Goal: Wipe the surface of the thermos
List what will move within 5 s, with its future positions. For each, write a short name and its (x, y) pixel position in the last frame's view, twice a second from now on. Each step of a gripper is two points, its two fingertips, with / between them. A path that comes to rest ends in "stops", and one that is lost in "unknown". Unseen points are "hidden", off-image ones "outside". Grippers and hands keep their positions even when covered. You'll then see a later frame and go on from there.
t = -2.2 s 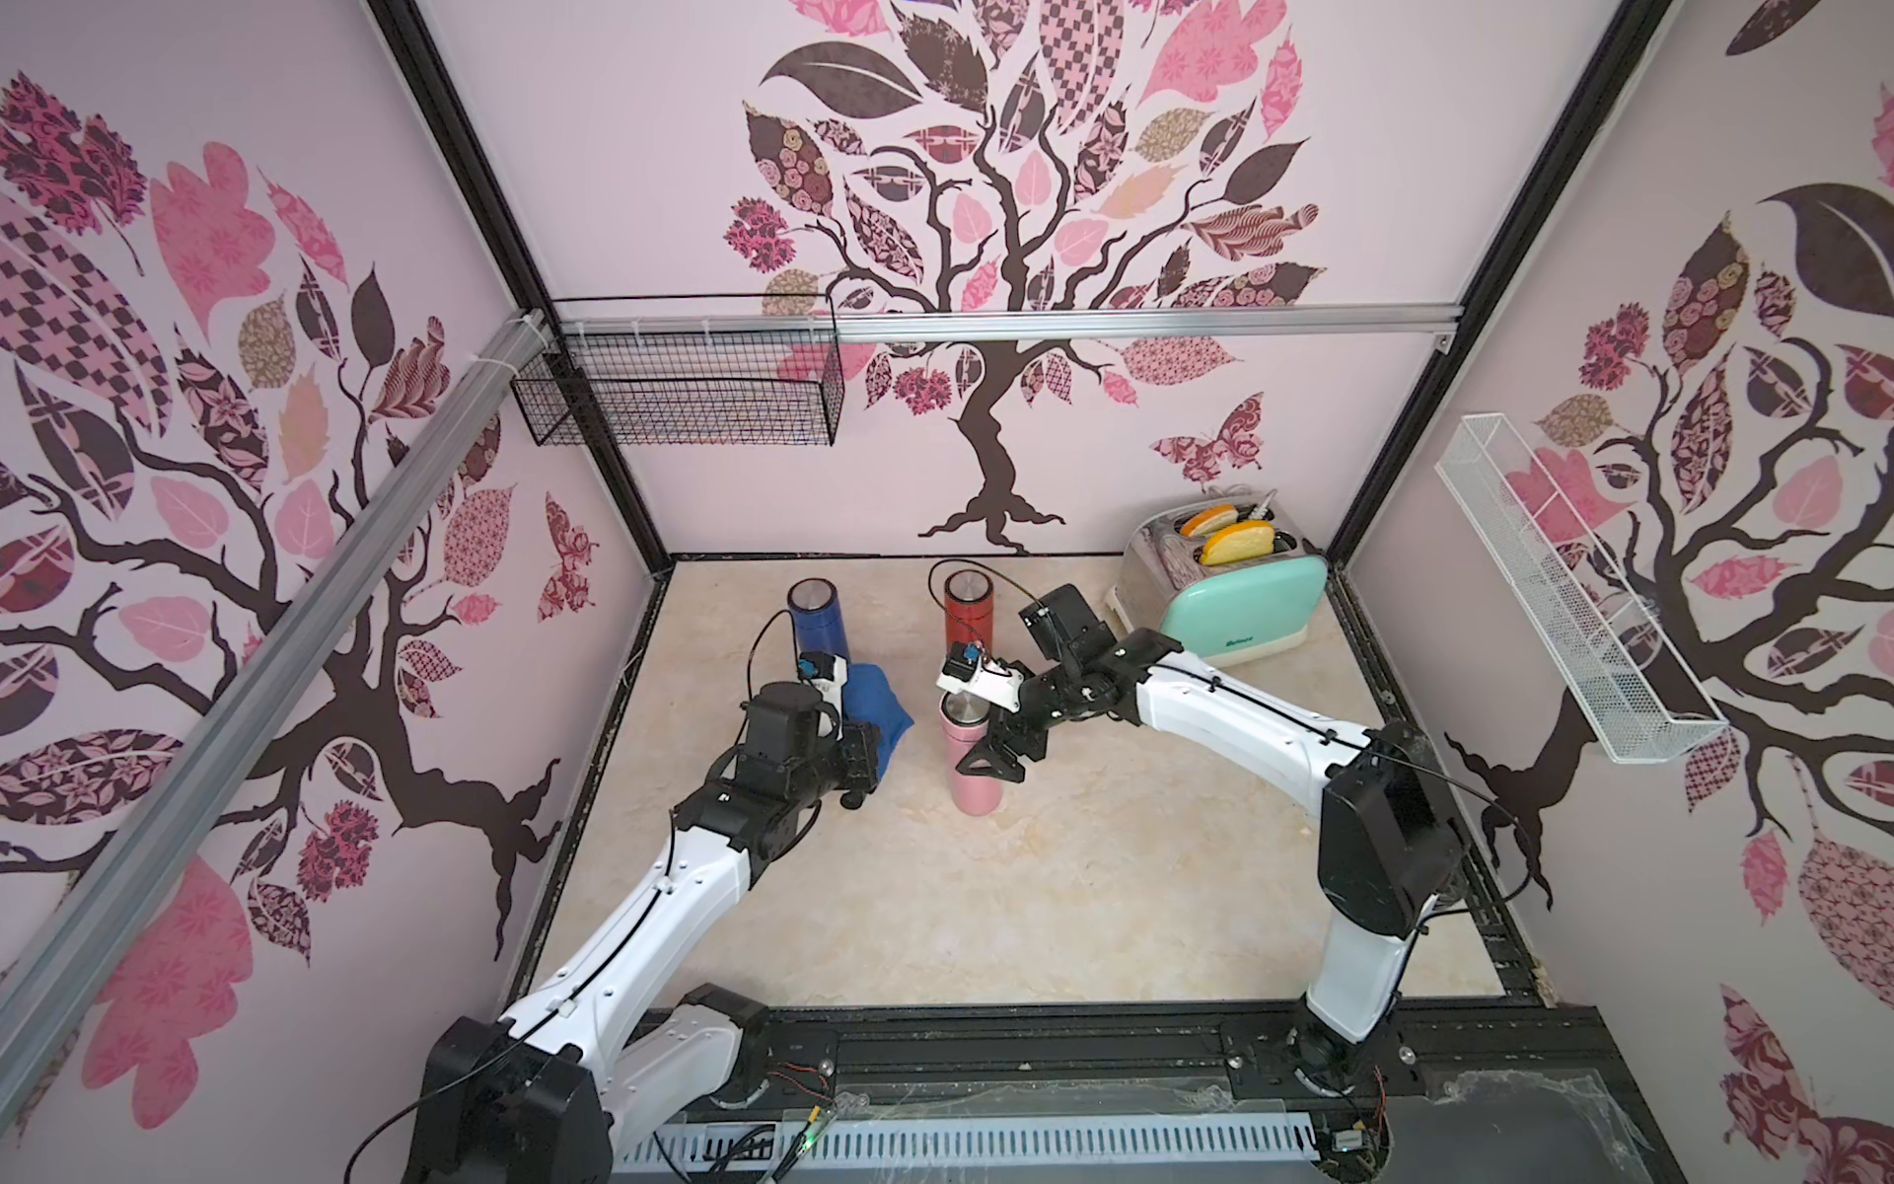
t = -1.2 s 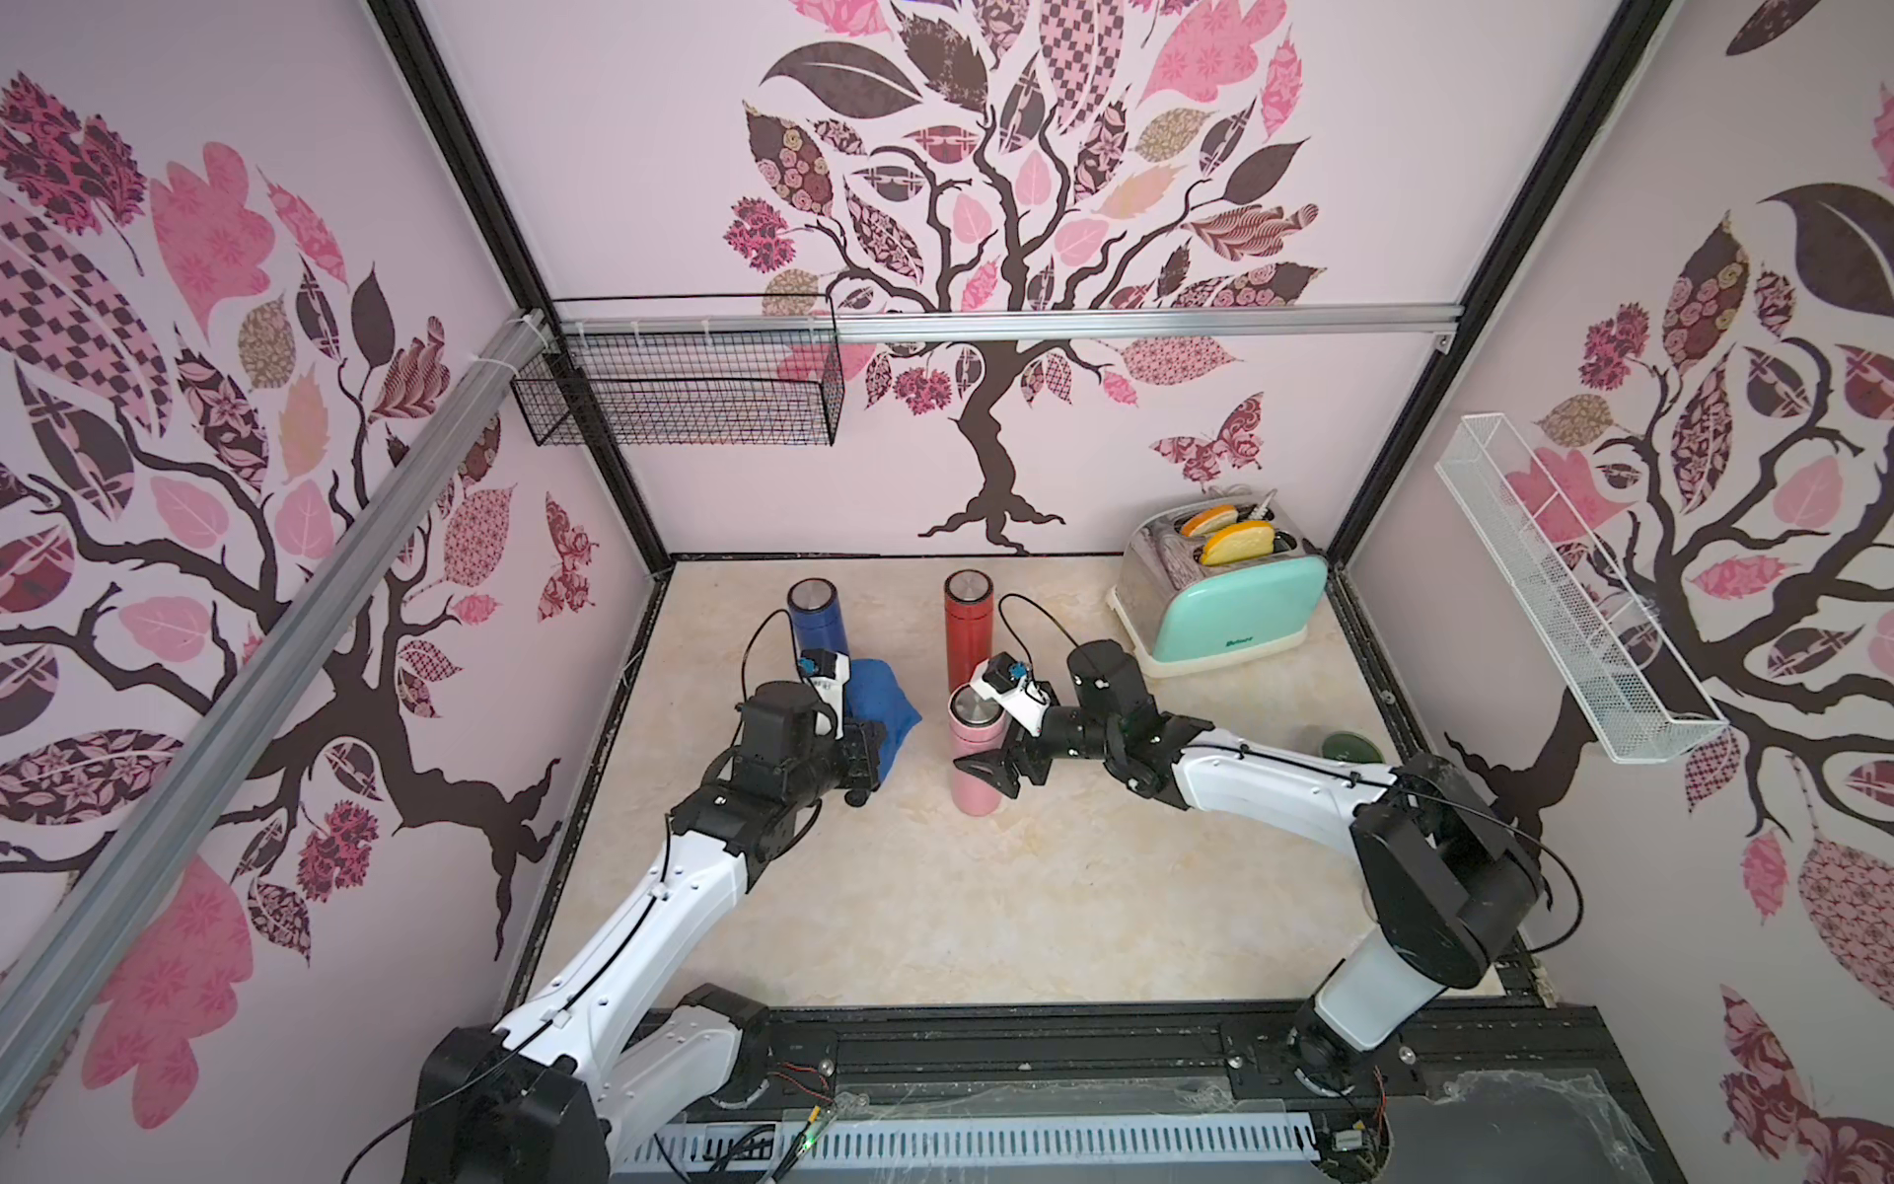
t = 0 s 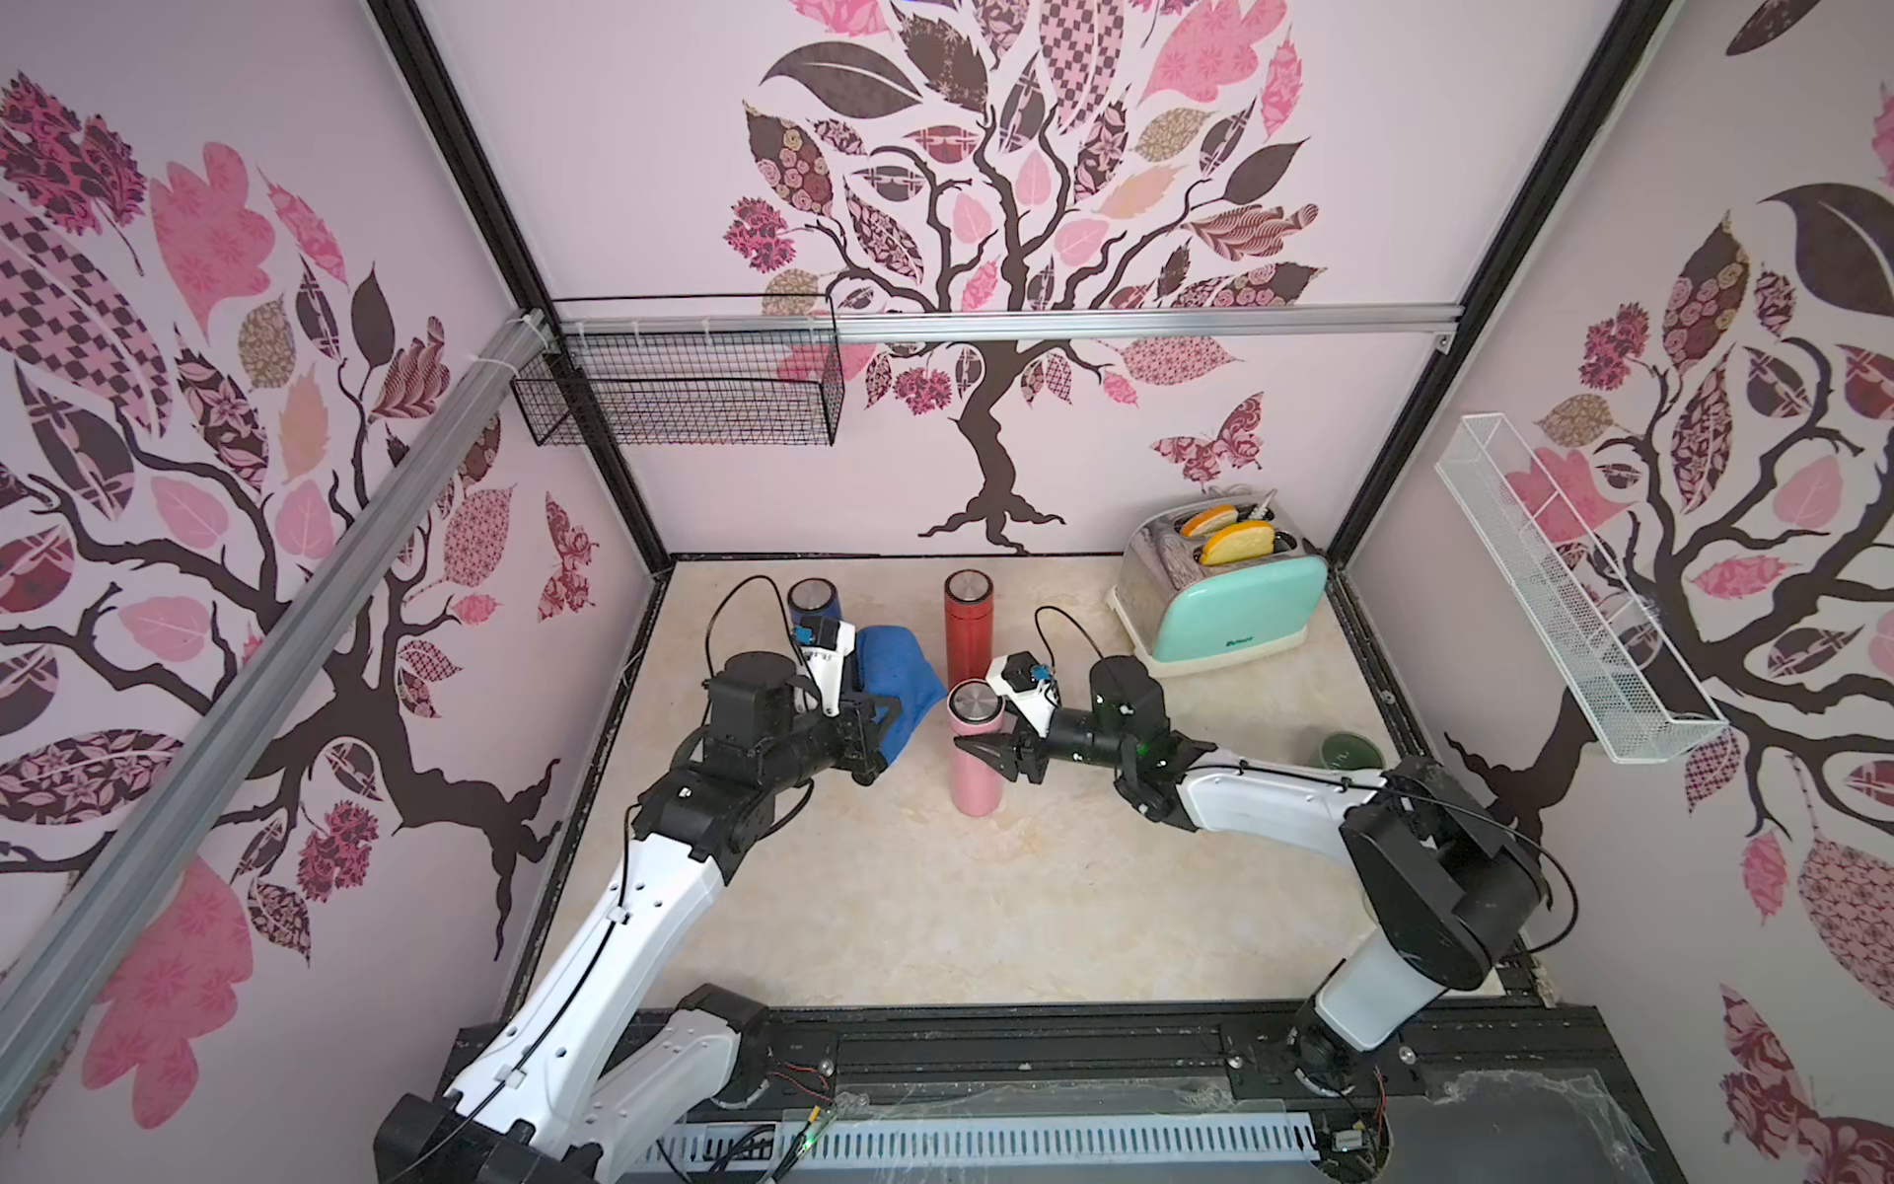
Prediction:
pink thermos: (977, 749) (977, 749) (977, 749) (977, 744) (977, 743) (977, 743) (977, 743) (977, 743) (984, 741) (1024, 731) (1009, 739)
blue cloth: (894, 699) (928, 699) (954, 709) (966, 695) (971, 690) (975, 683) (974, 694) (984, 677) (958, 696) (926, 743) (961, 684)
robot's left gripper: (894, 705)/(897, 706) (920, 700)/(923, 701) (945, 712)/(947, 711) (966, 685)/(968, 685) (974, 687)/(976, 687) (985, 666)/(988, 666) (969, 700)/(971, 700) (992, 662)/(994, 663) (959, 692)/(961, 693) (921, 739)/(924, 739) (952, 676)/(955, 676)
robot's right gripper: (957, 739)/(972, 700) (957, 740)/(972, 700) (958, 739)/(973, 699) (964, 729)/(981, 691) (960, 735)/(976, 695) (959, 736)/(975, 696) (953, 736)/(968, 696) (955, 733)/(972, 693) (959, 729)/(977, 691) (1013, 707)/(1034, 678) (1004, 714)/(1019, 681)

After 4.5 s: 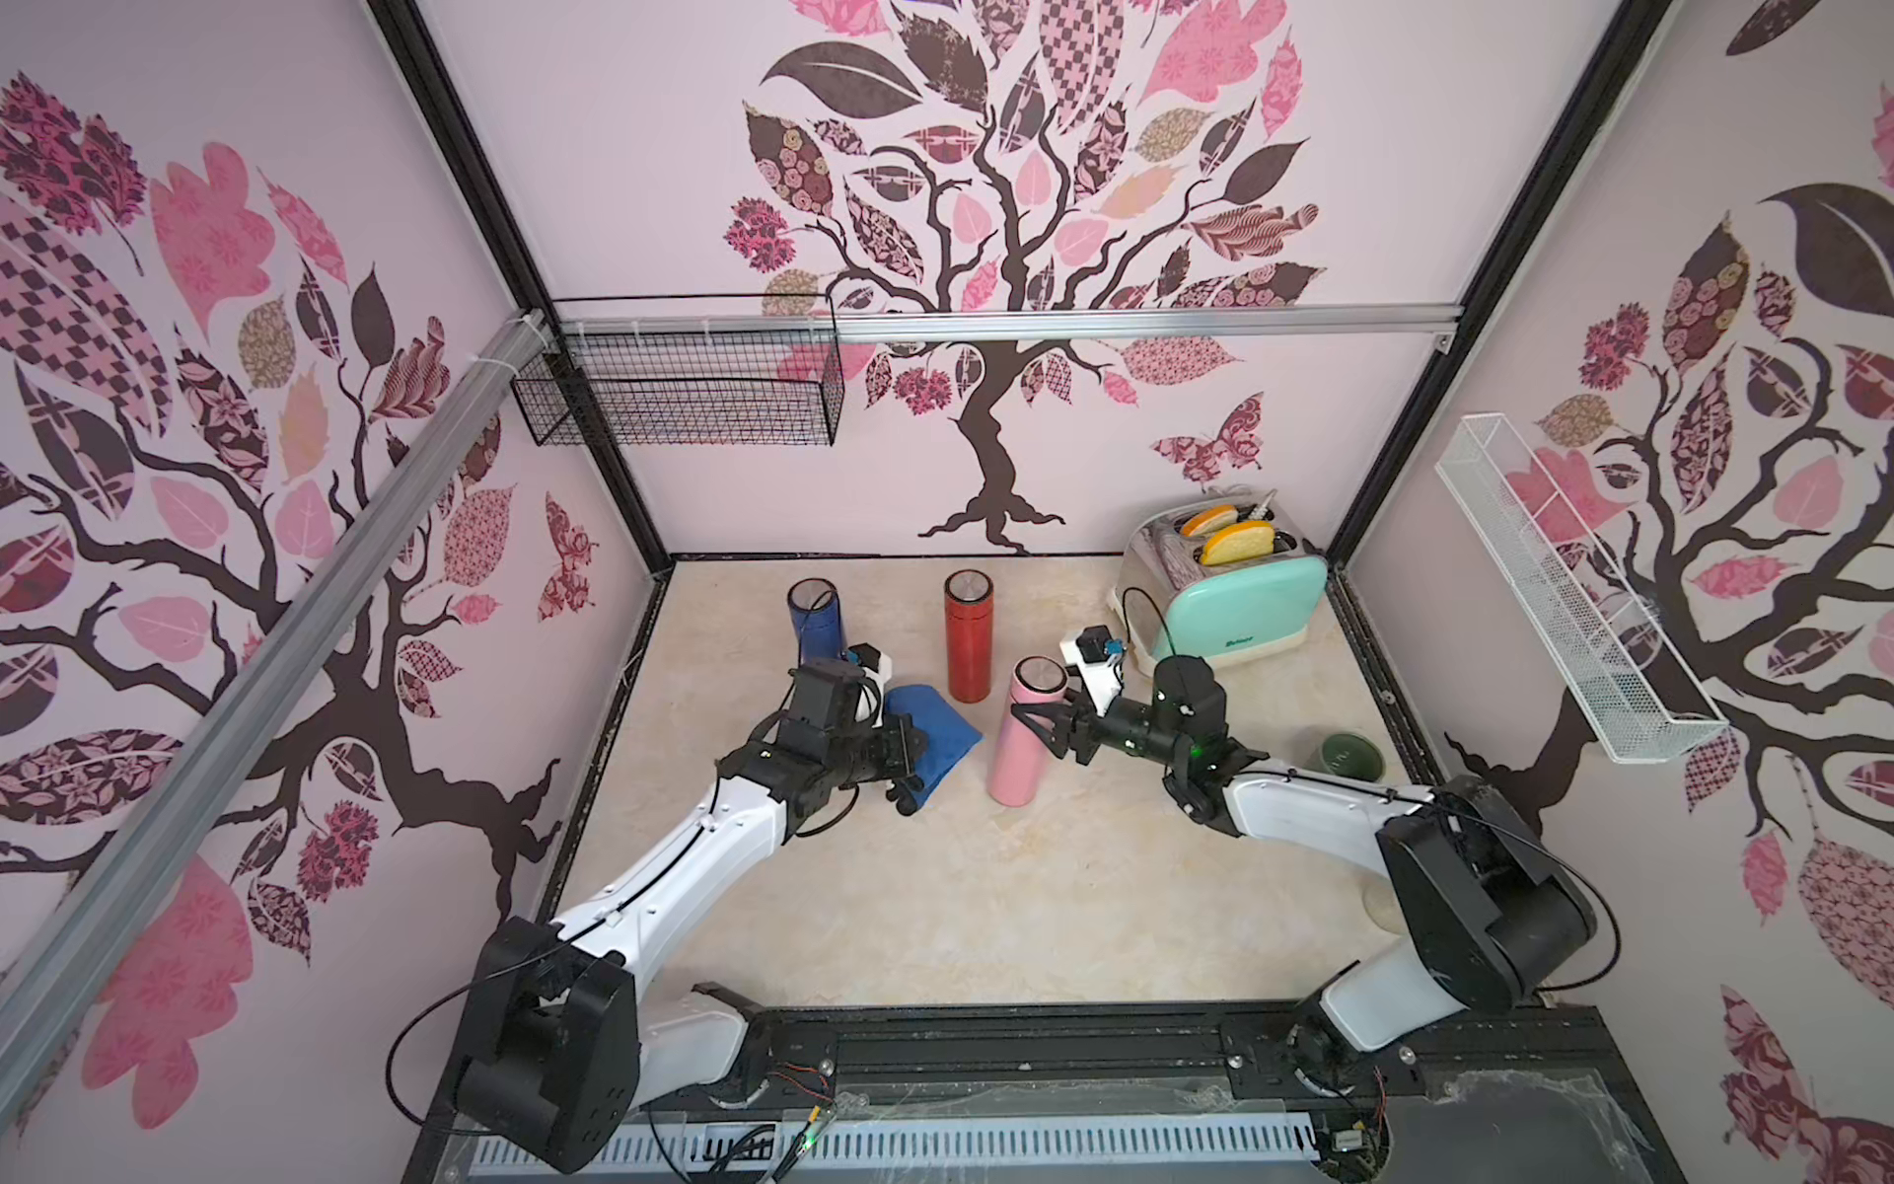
pink thermos: (1024, 731) (1009, 739) (1013, 707) (1033, 673) (1048, 663) (1052, 648) (1055, 633) (1063, 627) (1080, 633) stops
blue cloth: (926, 743) (961, 684) (963, 696) (964, 724) (986, 726) (992, 714) (1001, 723) (1004, 723) (1000, 710) (1000, 731) (985, 702)
robot's left gripper: (921, 739)/(924, 739) (952, 676)/(955, 676) (976, 692)/(978, 691) (975, 720)/(977, 719) (991, 720)/(992, 719) (1001, 710)/(1002, 709) (1000, 716)/(1001, 716) (1005, 715)/(1005, 715) (1004, 701)/(1004, 700) (1003, 724)/(1004, 724) (992, 693)/(994, 693)
robot's right gripper: (1013, 707)/(1034, 678) (1004, 714)/(1019, 681) (1006, 686)/(1025, 657) (1025, 649)/(1047, 616) (1041, 639)/(1066, 603) (1034, 623)/(1061, 590) (1040, 612)/(1068, 578) (1056, 612)/(1085, 578) (1095, 605)/(1124, 580) (1093, 588)/(1117, 571) (1117, 592)/(1140, 584)

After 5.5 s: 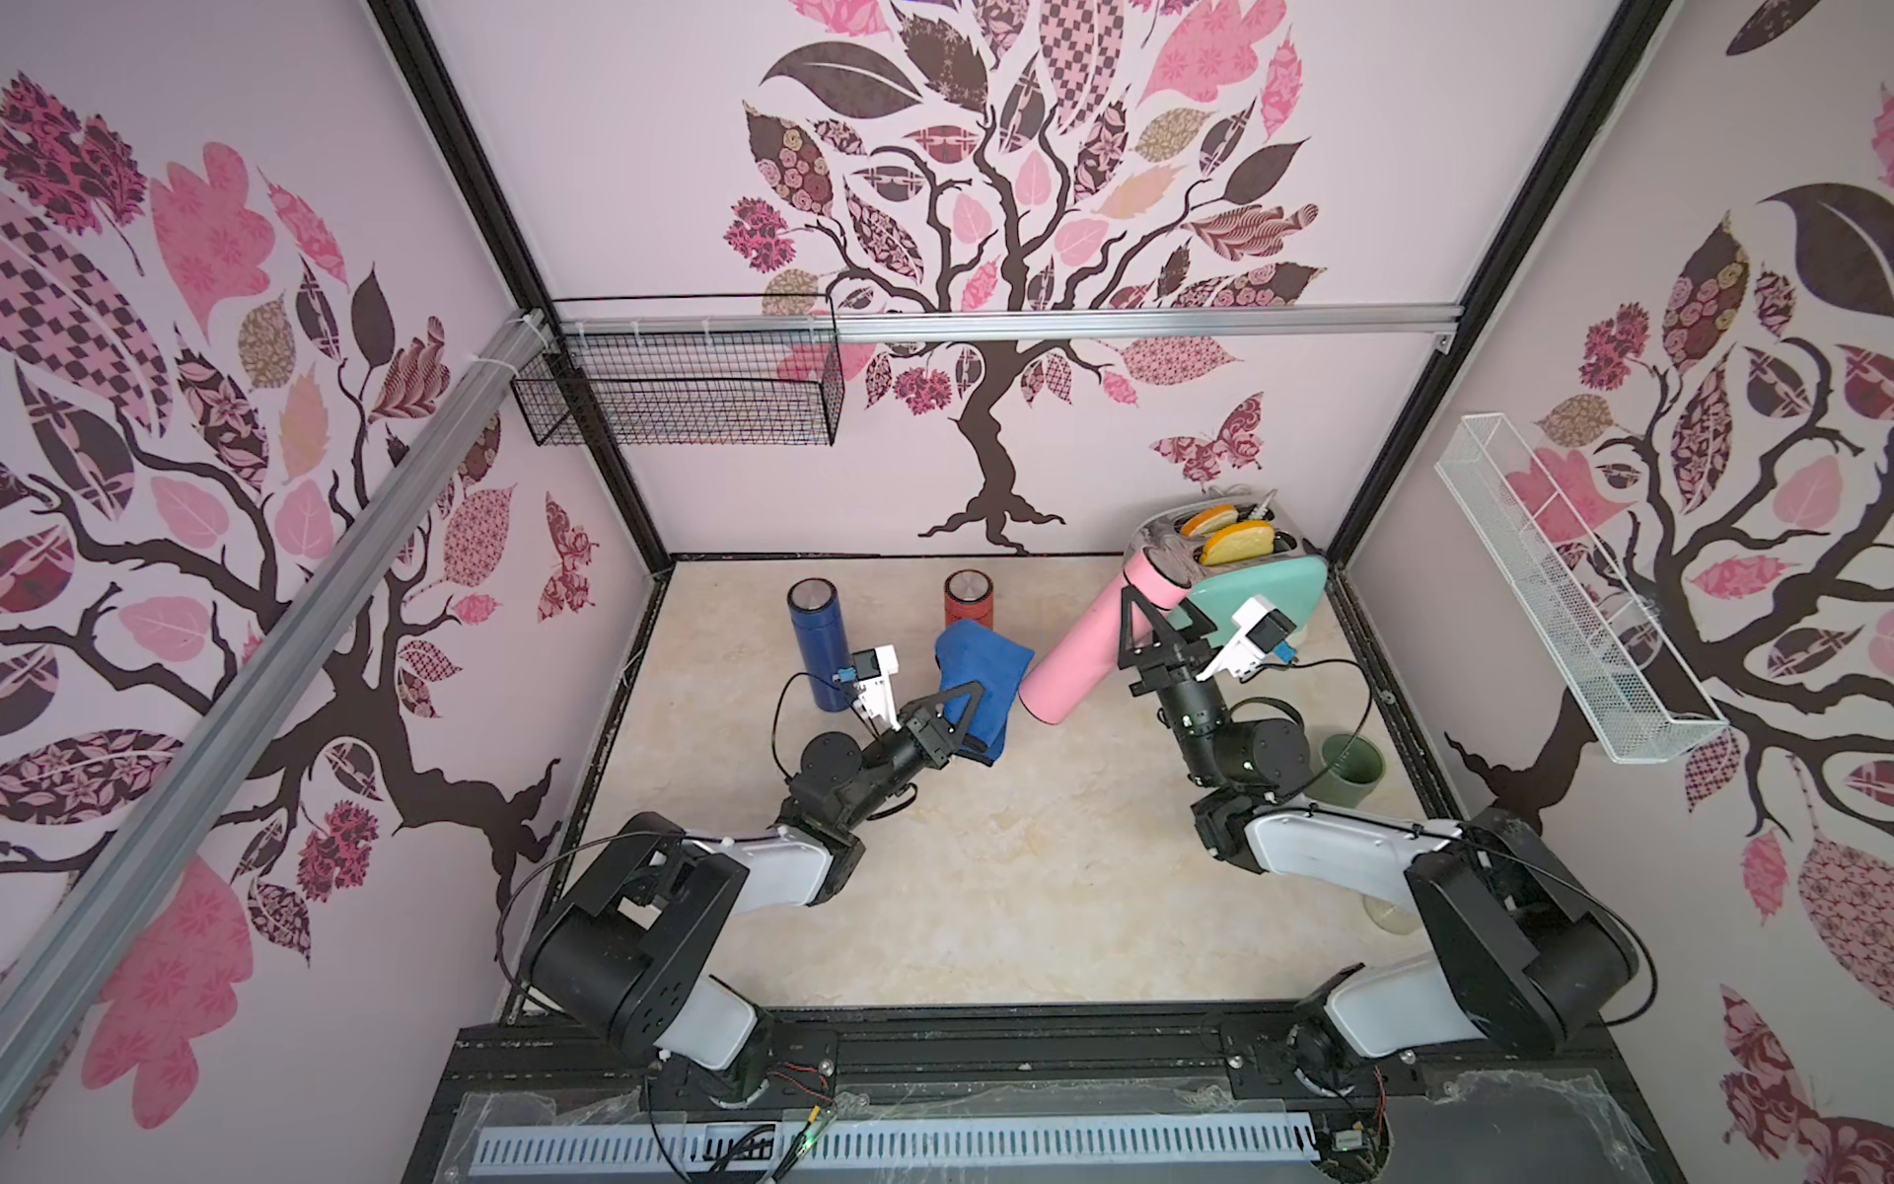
blue cloth: (980, 690) (1015, 709) (1019, 715) (1001, 700) (997, 722) (1028, 723) (1043, 727) (1049, 735) (1039, 725) (1006, 737) (969, 755)
robot's left gripper: (977, 686)/(978, 686) (1025, 701)/(1026, 701) (1025, 710)/(1026, 710) (1009, 683)/(1009, 684) (999, 725)/(1000, 725) (1035, 707)/(1036, 708) (1046, 719)/(1047, 720) (1050, 727)/(1051, 727) (1044, 716)/(1045, 716) (982, 679)/(983, 679) (951, 722)/(954, 722)
robot's right gripper: (1130, 588)/(1156, 580) (1121, 566)/(1146, 556) (1118, 568)/(1145, 555) (1120, 570)/(1147, 558) (1121, 575)/(1148, 563) (1124, 572)/(1148, 559) (1119, 566)/(1144, 553) (1115, 560)/(1142, 545) (1125, 564)/(1151, 548) (1117, 580)/(1147, 565) (1078, 589)/(1113, 570)

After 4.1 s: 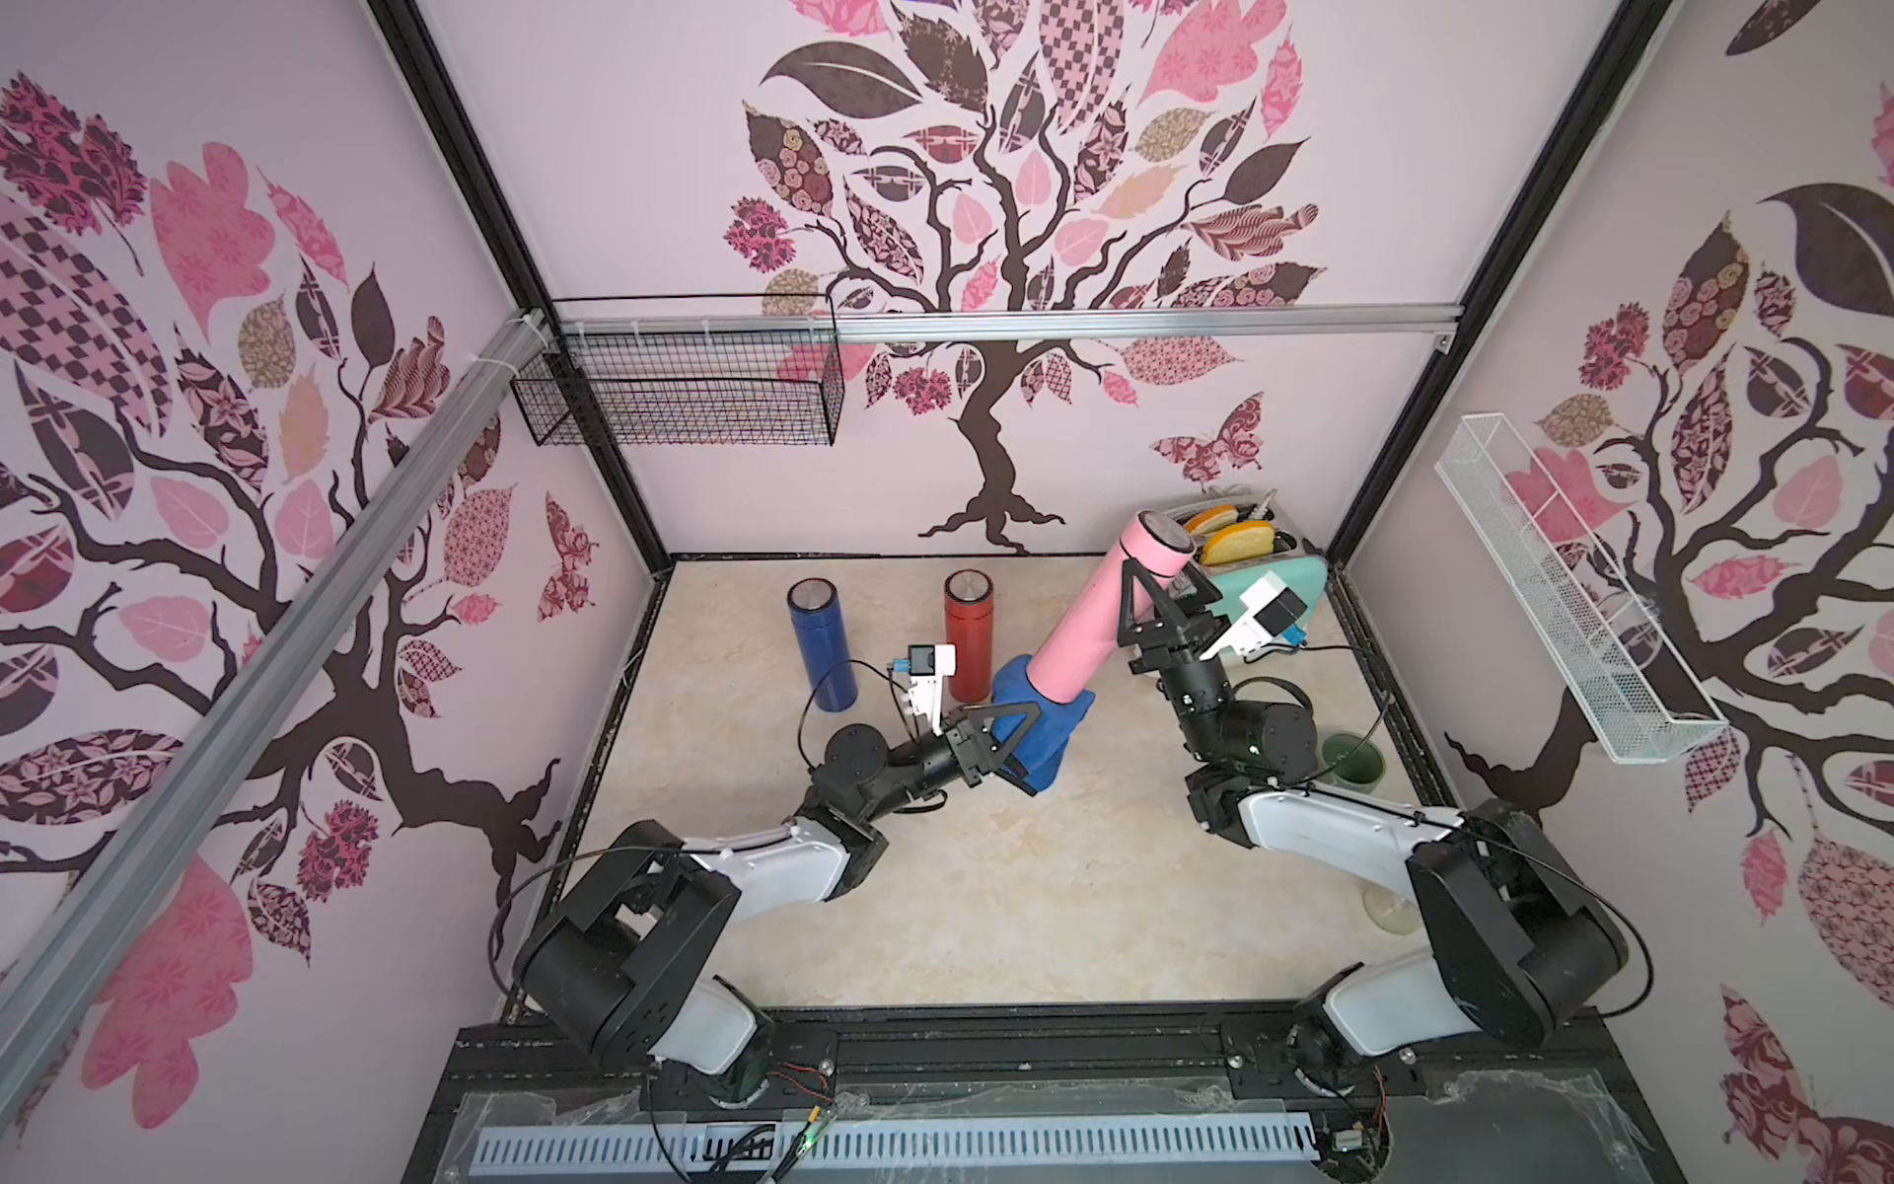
pink thermos: (1107, 610) (1091, 612) (1075, 614) (1066, 616) (1081, 616) (1092, 616) stops
blue cloth: (1036, 722) (999, 740) (962, 758) (937, 776) (963, 795) (980, 808) stops
robot's left gripper: (1034, 706)/(1035, 706) (981, 682)/(982, 683) (945, 733)/(948, 734) (948, 773)/(951, 774) (938, 772)/(980, 782) (932, 757)/(992, 776) stops
robot's right gripper: (1129, 564)/(1156, 548) (1118, 579)/(1147, 564) (1064, 588)/(1101, 567) (1047, 573)/(1084, 553) (1074, 568)/(1111, 552) (1076, 568)/(1112, 554) (1078, 568)/(1115, 556) (1082, 575)/(1119, 563) (1094, 588)/(1131, 577) stops

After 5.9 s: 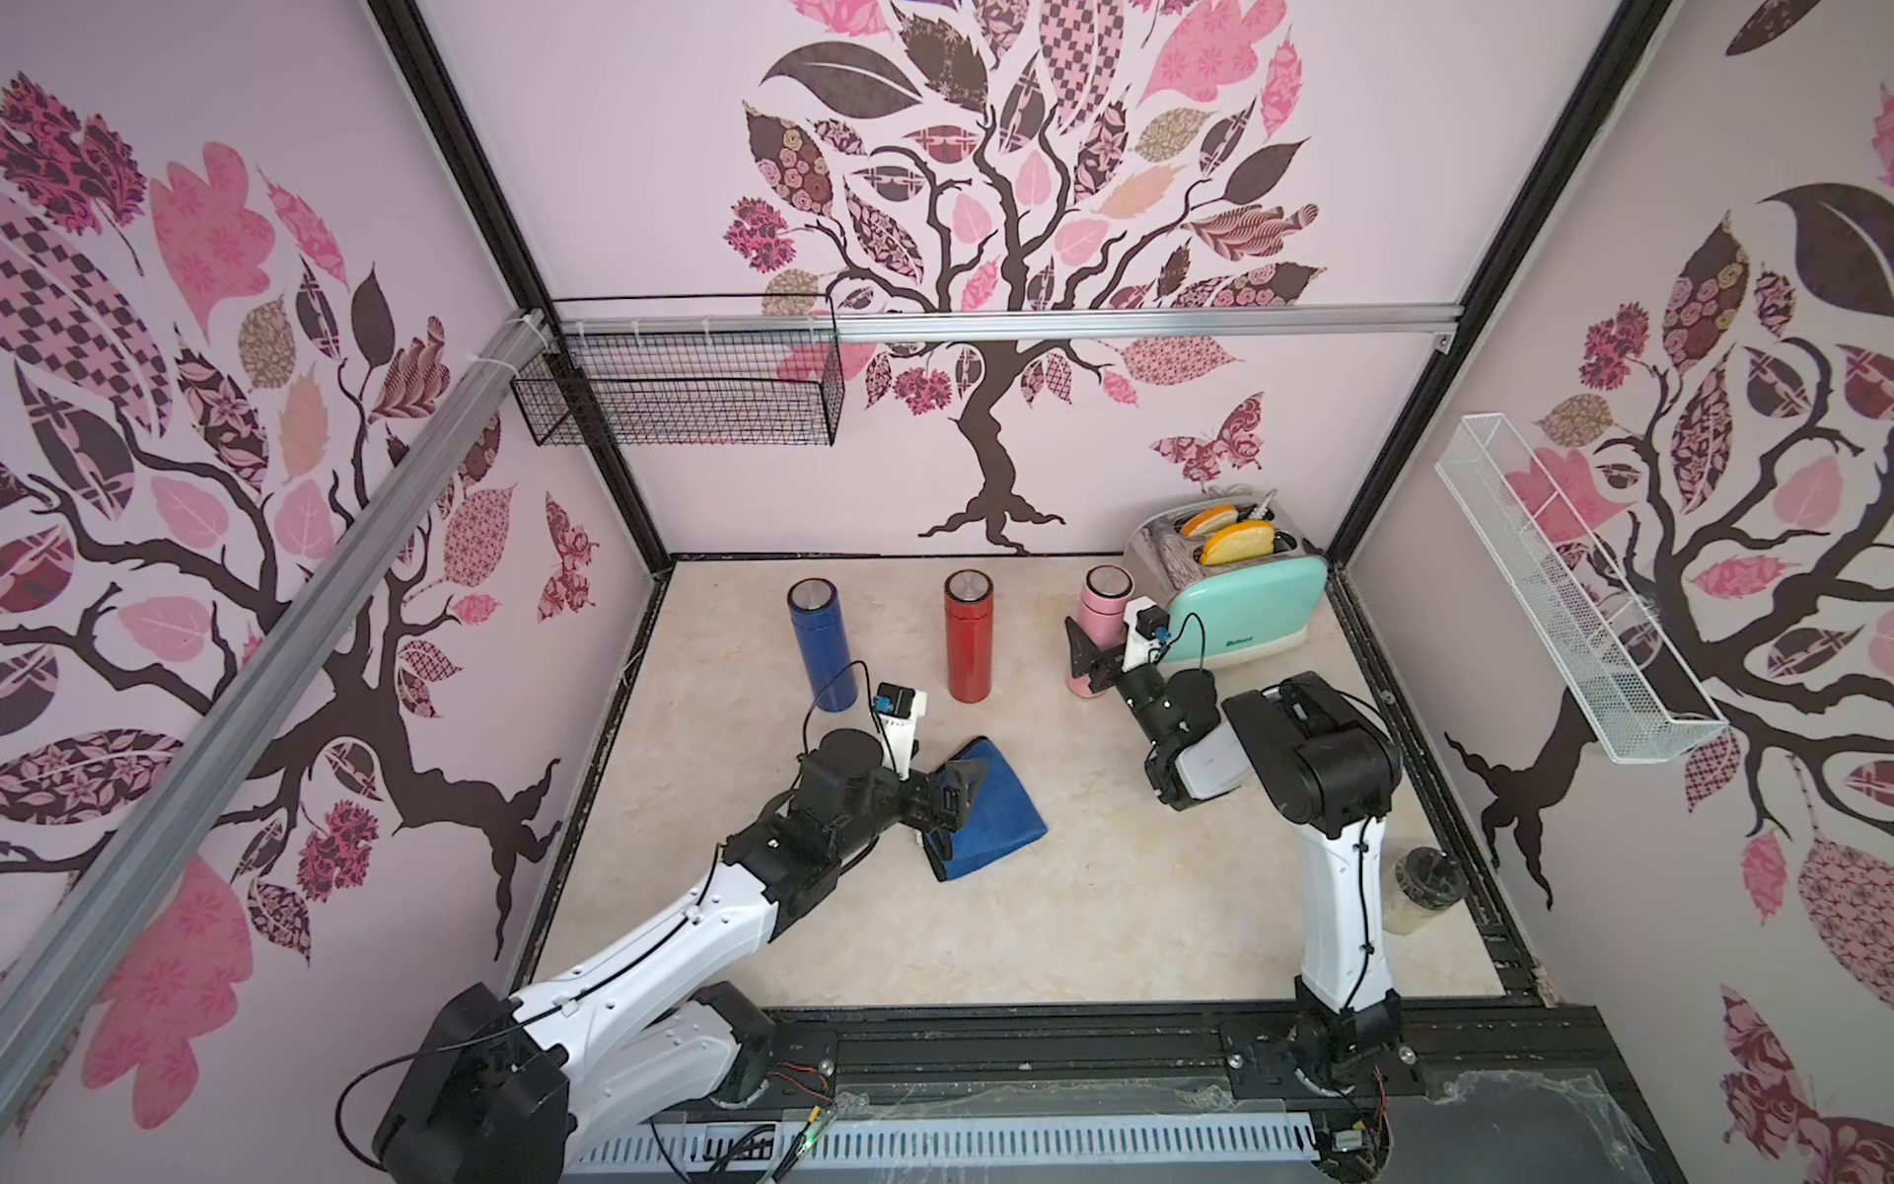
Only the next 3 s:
robot's left gripper: (922, 746)/(984, 768) (920, 745)/(982, 767) (891, 714)/(956, 731) (777, 689)/(850, 687) (707, 704)/(782, 693) (721, 721)/(791, 713) (720, 712)/(789, 701)
robot's right gripper: (1067, 618)/(1114, 600) (1067, 632)/(1123, 612) (1092, 664)/(1151, 643) (1125, 670)/(1190, 651) (1149, 687)/(1219, 680) (1180, 687)/(1255, 688) (1191, 703)/(1268, 701)

